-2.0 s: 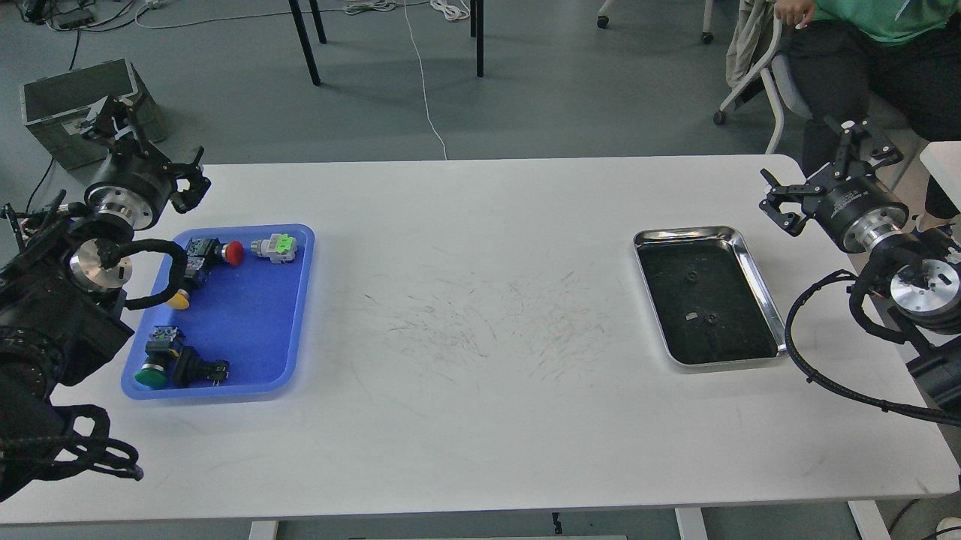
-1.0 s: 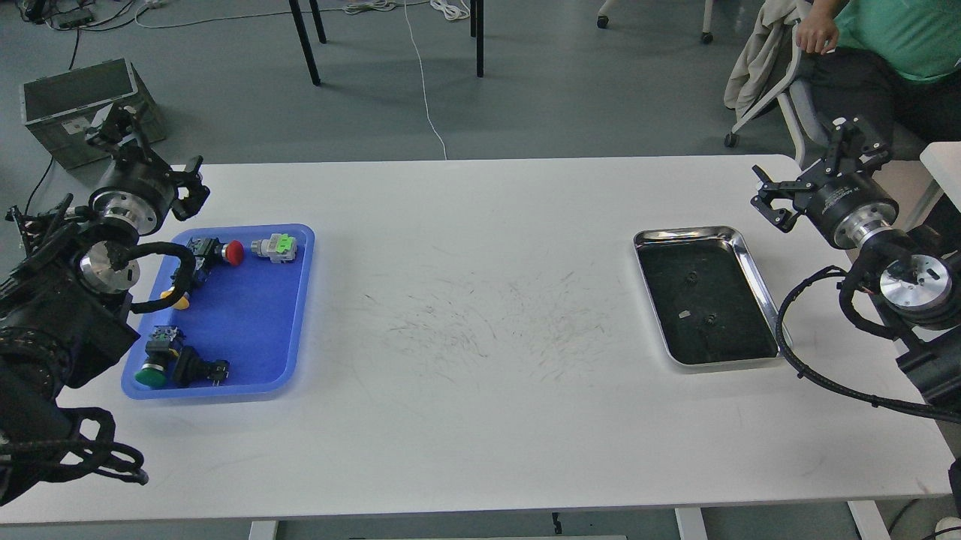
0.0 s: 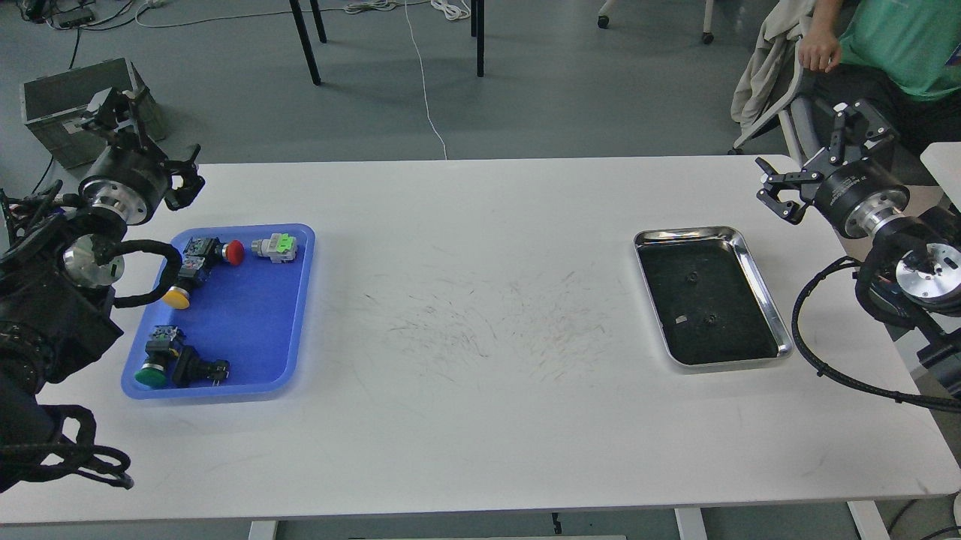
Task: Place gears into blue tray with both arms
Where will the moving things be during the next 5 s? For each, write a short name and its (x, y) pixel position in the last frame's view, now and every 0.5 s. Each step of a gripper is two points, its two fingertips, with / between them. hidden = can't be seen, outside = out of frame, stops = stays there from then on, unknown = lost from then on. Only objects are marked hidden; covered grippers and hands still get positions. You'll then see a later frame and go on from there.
robot's right gripper: (823, 105)/(767, 158) (778, 108)/(763, 173) (687, 212)/(740, 228) (677, 270)/(733, 265) (671, 280)/(722, 276) (676, 278)/(710, 275) (700, 282)/(701, 282) (680, 219)/(681, 219) (501, 179)/(502, 179) (443, 265)/(443, 265) (419, 323)/(420, 323)

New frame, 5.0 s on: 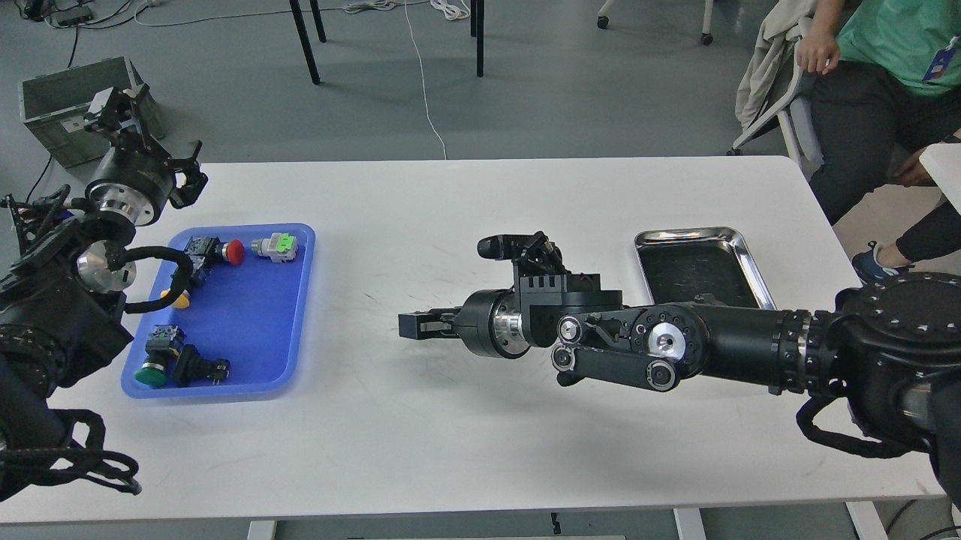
robot's left gripper: (146, 91)/(197, 142) (144, 91)/(195, 141) (141, 92)/(192, 142) (148, 53)/(196, 109) outside/(235, 34) outside/(328, 7) outside/(281, 6) (406, 98)/(381, 150) (397, 190)/(366, 225) (413, 277)/(370, 267) (449, 355)/(416, 317)
robot's right gripper: (416, 319)/(417, 319) (435, 350)/(450, 348) (417, 317)/(462, 315) (450, 67)/(475, 117) (753, 14)/(709, 75) (837, 42)/(780, 96) (843, 40)/(786, 95) (843, 42)/(783, 99) (858, 129)/(794, 175) (832, 157)/(769, 198) (829, 160)/(766, 201)

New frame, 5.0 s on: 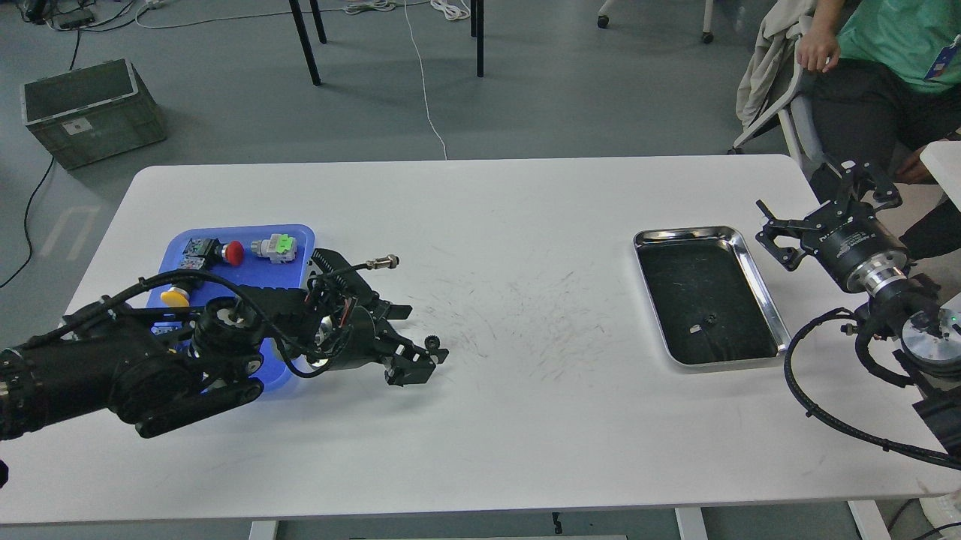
small black gear: (432, 343) (432, 343) (432, 341) hidden hidden hidden hidden (245, 287) stops
robot's left gripper: (448, 355)/(415, 316) (448, 350)/(422, 321) (437, 344)/(432, 339) (423, 320)/(421, 319) (334, 193)/(331, 192) (239, 252)/(236, 252) (251, 274)/(247, 273) (269, 287)/(220, 276) (265, 129)/(211, 132) outside/(260, 45) (248, 69)/(290, 124)
robot's right gripper: (829, 160)/(766, 201) (829, 160)/(767, 202) (829, 160)/(767, 202) (831, 161)/(769, 202) (838, 155)/(775, 196) (840, 156)/(777, 198) (846, 157)/(783, 198) (848, 157)/(784, 198) (848, 141)/(782, 183) (790, 80)/(737, 138) (668, 83)/(682, 142)

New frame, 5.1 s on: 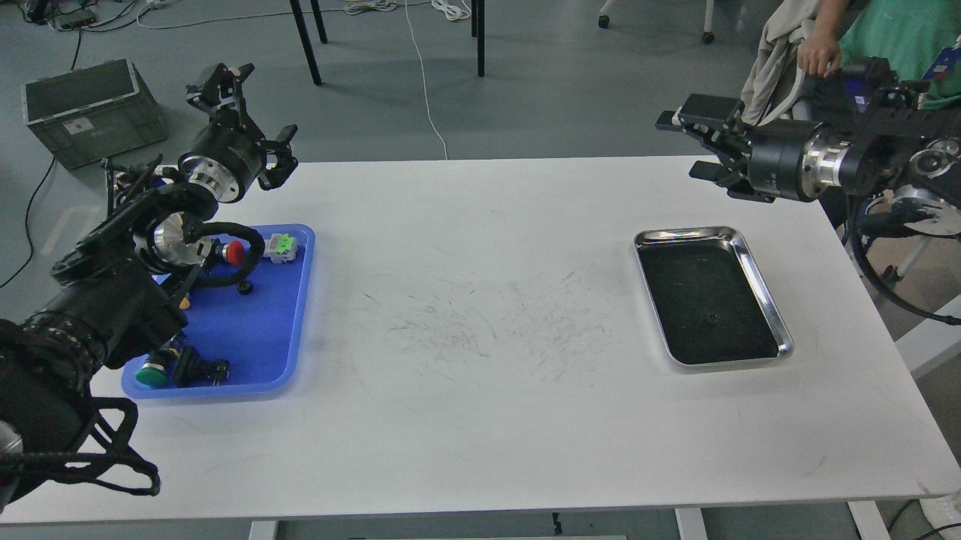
robot's left gripper: (255, 73)/(296, 127) (275, 81)/(313, 134) (271, 92)/(309, 144) (270, 94)/(308, 147) (267, 100)/(304, 152) (265, 102)/(302, 154) (266, 97)/(304, 150) (254, 93)/(293, 146) stops
robot's right gripper: (669, 131)/(702, 171) (686, 283)/(739, 280) (674, 319)/(726, 310) (694, 326)/(738, 318) (700, 323)/(710, 321) (687, 292)/(687, 292) (544, 160)/(545, 160) (394, 305)/(395, 305) (432, 335)/(433, 335) (435, 332)/(437, 332) (416, 345)/(458, 340)

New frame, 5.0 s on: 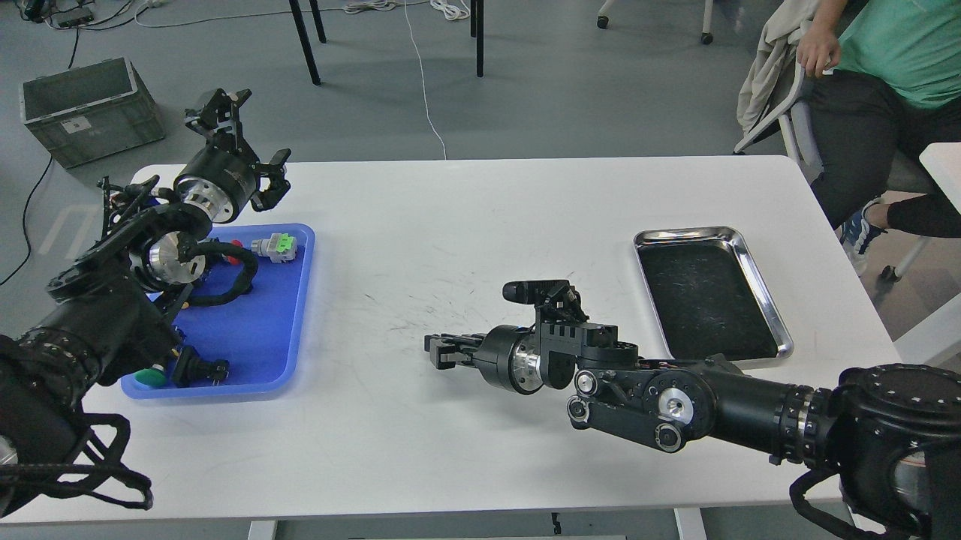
robot's left gripper: (249, 96)/(287, 149) (245, 78)/(279, 134) (336, 31)/(338, 93) (443, 212)/(397, 206) (446, 330)/(405, 291) (452, 361)/(417, 325) (452, 349)/(441, 337) (439, 352)/(437, 350) (419, 261)/(416, 259) (280, 256)/(277, 255) (249, 293)/(245, 293)
robot's right gripper: (417, 345)/(458, 340) (429, 224)/(473, 240) (647, 47)/(632, 110) (882, 93)/(816, 139) (866, 109)/(801, 152) (858, 113)/(794, 157) (859, 115)/(795, 159) (856, 116)/(794, 160) (856, 114)/(793, 158) (852, 108)/(790, 154) (847, 112)/(786, 158)

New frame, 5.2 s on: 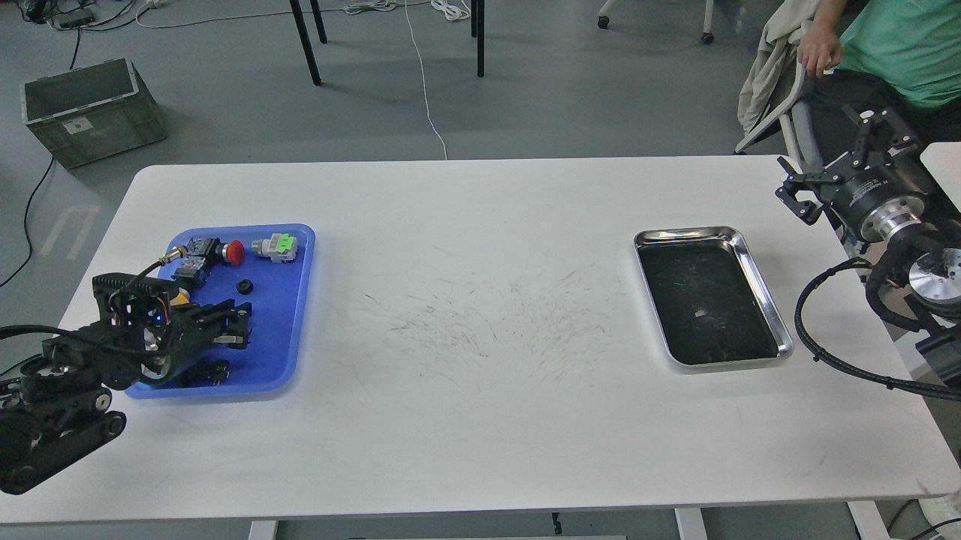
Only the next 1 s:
robot's left gripper: (249, 307)/(244, 306) (269, 304)/(216, 296) (286, 91)/(248, 123)

